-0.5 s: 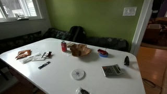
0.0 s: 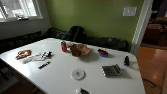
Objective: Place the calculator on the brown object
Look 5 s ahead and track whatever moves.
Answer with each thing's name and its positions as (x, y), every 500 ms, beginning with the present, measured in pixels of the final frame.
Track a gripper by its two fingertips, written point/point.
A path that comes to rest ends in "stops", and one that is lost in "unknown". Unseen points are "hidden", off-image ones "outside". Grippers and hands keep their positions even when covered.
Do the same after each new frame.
gripper: (155, 13)/(153, 18) (140, 29)/(137, 36) (138, 48)/(136, 52) (138, 50)/(136, 53) (135, 51)/(135, 52) (136, 50)/(139, 49) (132, 51)/(135, 50) (122, 57)/(124, 55) (119, 60)/(121, 57) (115, 62)/(118, 60) (115, 65)/(116, 62)

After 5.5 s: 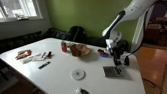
silver calculator: (113, 71) (112, 72) (109, 65) (106, 58) (100, 52) (94, 45) (89, 40) (86, 45) (83, 48) (82, 49) (80, 52)
gripper: (119, 68)/(121, 65) (118, 69)/(119, 67) (116, 68)/(117, 67) (112, 57)/(112, 56) (109, 54)/(109, 53) (104, 42)/(104, 41) (95, 42)/(94, 40) (92, 47)/(92, 46) (89, 48)/(88, 47) (89, 49)/(87, 47) (93, 48)/(89, 45)

